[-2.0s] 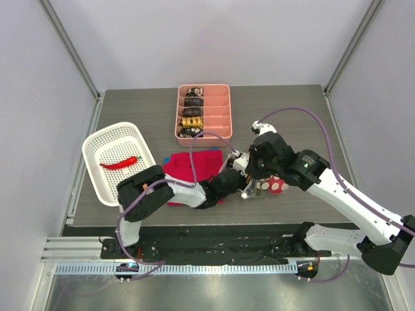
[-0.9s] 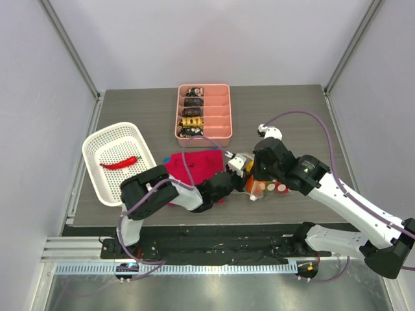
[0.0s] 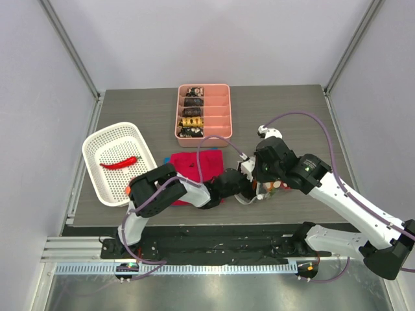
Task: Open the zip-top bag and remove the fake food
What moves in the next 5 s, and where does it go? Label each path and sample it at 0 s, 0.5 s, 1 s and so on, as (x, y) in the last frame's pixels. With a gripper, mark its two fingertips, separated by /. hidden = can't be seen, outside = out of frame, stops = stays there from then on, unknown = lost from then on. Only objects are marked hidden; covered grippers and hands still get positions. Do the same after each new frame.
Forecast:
clear polka-dot zip-top bag: (261, 181) (261, 178) (264, 174) (264, 172) (261, 174) (260, 174) (259, 174) (259, 175) (259, 177) (261, 177) (263, 175)
orange fake fruit: (259, 185) (260, 185) (248, 177) (160, 150) hidden hidden (136, 159) (136, 159) (136, 159) (136, 159) hidden
yellow fake fruit: hidden hidden (264, 169) (265, 169) (263, 169) (260, 171) (254, 174) (251, 178) (252, 179) hidden hidden
round red fake fruit: (281, 182) (279, 182) hidden hidden (282, 178) (283, 180) (278, 183) (276, 187) (276, 191) (278, 191) (281, 189)
robot's left gripper: (256, 180)/(267, 191) (254, 181)/(262, 189) (239, 177)/(249, 185) (136, 160)/(150, 156) (124, 177)/(143, 166) (175, 163)/(186, 161) (248, 173)/(251, 175) (248, 167)/(262, 173) (249, 167)/(266, 174) (252, 172)/(263, 177) (255, 169)/(266, 178)
robot's right gripper: (253, 174)/(254, 174) (254, 172)/(254, 172) (266, 166)/(266, 166) (267, 167)/(267, 167) (263, 166)/(263, 166) (261, 165)/(261, 165) (258, 163)/(259, 163) (256, 164)/(256, 164) (254, 170)/(255, 170) (260, 168)/(260, 168) (271, 165)/(271, 165)

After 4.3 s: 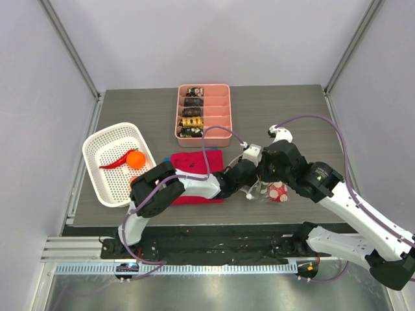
green fake cucumber: (265, 188) hidden hidden hidden hidden hidden hidden (272, 183) (270, 183) stops
round red fake fruit: (277, 191) (280, 189) (283, 187) (286, 186) (286, 186) (286, 186) (286, 186) (286, 187) (285, 188) hidden hidden
robot's left gripper: (253, 172)/(263, 176) (251, 168)/(263, 174) (231, 171)/(243, 180) (131, 170)/(146, 164) (111, 186)/(122, 176) (122, 175)/(140, 161) (221, 172)/(226, 174) (264, 168)/(265, 168) (262, 183)/(270, 184) (261, 196)/(270, 197) (273, 201)/(276, 201)
robot's right gripper: (257, 170)/(257, 170) (270, 165)/(270, 165) (274, 164)/(274, 165) (273, 164)/(273, 164) (272, 164)/(272, 164) (271, 165)/(271, 165) (270, 165)/(270, 165) (266, 167)/(266, 167) (264, 165)/(264, 165) (260, 170)/(260, 170) (259, 173)/(260, 173)

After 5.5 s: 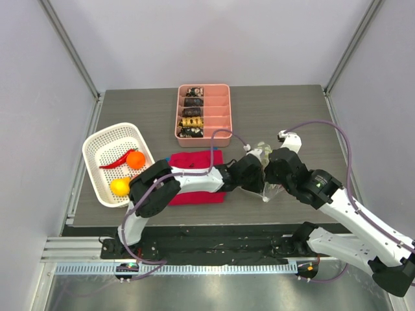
green fake cucumber: hidden (267, 172) (234, 174) (187, 161) hidden (102, 168) stops
light green fake pear: (265, 156) hidden (272, 161) (272, 161) (271, 161) (270, 162) (267, 164) stops
robot's left gripper: (264, 190)/(264, 190) (262, 187)/(263, 187) (233, 198)/(233, 198) (149, 168)/(150, 168) (122, 161)/(122, 161) (124, 166)/(134, 153) (216, 166)/(219, 166) (260, 171)/(262, 172) (256, 170)/(260, 171) (251, 168)/(262, 171) (254, 166)/(268, 171)
robot's right gripper: (267, 169)/(267, 169) (275, 167)/(275, 167) (283, 163)/(283, 163) (281, 163)/(281, 163) (278, 162)/(278, 162) (274, 163)/(275, 163) (269, 165)/(269, 165) (262, 165)/(262, 165) (253, 161)/(272, 164) (285, 143)/(293, 148) (273, 156)/(276, 158)

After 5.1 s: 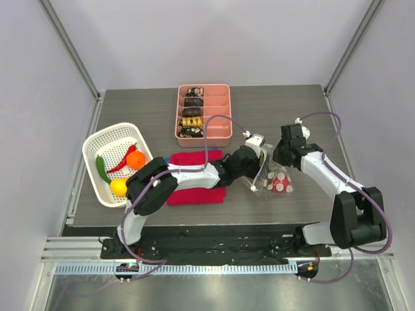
clear polka-dot zip-top bag: (267, 172) (268, 172) (268, 172) (265, 172) (263, 174) (261, 184) (261, 184) (261, 185) (262, 183) (257, 180) (257, 179)
light green fake pear: (264, 163) hidden hidden (259, 172) (246, 180) (263, 169) (263, 179) hidden hidden (256, 185) (259, 180)
round red fake fruit: (279, 183) (278, 182) (278, 182) (280, 183) (281, 186) (282, 185) (283, 187) (279, 189) hidden (269, 192) (273, 191)
robot's left gripper: (255, 165)/(268, 170) (253, 161)/(267, 167) (261, 160)/(266, 163) (252, 168)/(258, 171) (242, 174)/(248, 177) (191, 164)/(191, 164) (226, 186)/(226, 186) (247, 186)/(247, 186) (244, 184)/(248, 185) (251, 182)/(255, 182) (248, 183)/(256, 183)
robot's right gripper: (272, 157)/(275, 159) (269, 162)/(269, 163) (273, 163)/(273, 163) (278, 167)/(278, 167) (285, 165)/(285, 165) (285, 165)/(285, 165) (266, 160)/(279, 164) (240, 185)/(263, 180) (254, 190)/(255, 190) (239, 176)/(249, 176) (272, 156)/(290, 163)

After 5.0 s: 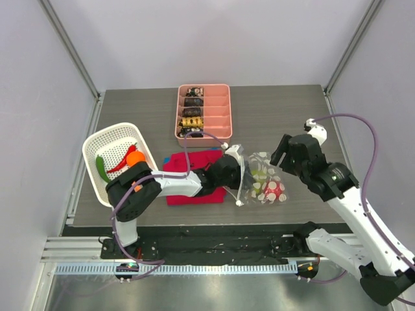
clear polka-dot zip-top bag: (257, 179) (260, 179) (262, 179) (263, 178) (263, 176) (264, 177) (261, 179) (260, 184) (258, 190) (259, 186) (265, 179)
orange fake fruit: (136, 159) (136, 159) (136, 159) (136, 159) (136, 159) (136, 159) hidden hidden (133, 150) stops
light green fake pear: (259, 180) (262, 178) (260, 182) (259, 182) (254, 180) (228, 179) (146, 167) hidden (113, 169) stops
robot's left gripper: (248, 183)/(256, 183) (245, 180)/(261, 181) (249, 174)/(266, 176) (252, 174)/(267, 178) (247, 174)/(262, 179) (219, 172)/(235, 179) (128, 161)/(146, 154) (124, 168)/(143, 154) (203, 179)/(211, 179) (224, 186)/(229, 186) (241, 189)/(247, 189)
robot's right gripper: (273, 156)/(291, 163) (282, 173)/(282, 173) (278, 172)/(278, 172) (270, 175)/(270, 175) (275, 175)/(275, 175) (276, 169)/(277, 169) (277, 167)/(278, 168) (254, 159)/(276, 160) (240, 182)/(264, 177) (241, 193)/(254, 189) (256, 180)/(257, 180)

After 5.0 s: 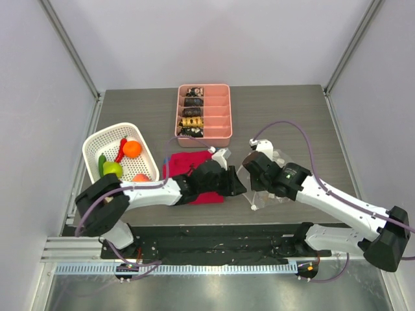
clear polka-dot zip-top bag: (265, 179) (267, 174) (267, 174) (267, 174) (269, 174) (269, 173) (267, 174) (267, 174) (266, 174) (274, 173) (283, 175)
round red fake fruit: hidden (284, 187) (283, 185) (280, 185) (284, 183) (283, 181) (273, 181) (267, 181) (261, 181) (229, 176) (147, 150)
robot's left gripper: (240, 189)/(246, 189) (264, 182)/(268, 181) (259, 173)/(263, 173) (262, 173)/(266, 171) (259, 174)/(264, 172) (260, 176)/(271, 174) (263, 180)/(277, 178) (264, 181)/(278, 180) (259, 179)/(271, 181) (228, 183)/(240, 186) (136, 158)/(151, 151)
robot's right gripper: (255, 181)/(255, 181) (259, 173)/(259, 173) (257, 173)/(257, 173) (258, 170)/(258, 170) (268, 153)/(291, 160) (300, 178)/(310, 188) (285, 182)/(287, 187) (280, 182)/(282, 185) (284, 184)/(284, 185) (290, 173)/(291, 173) (308, 158)/(309, 159)

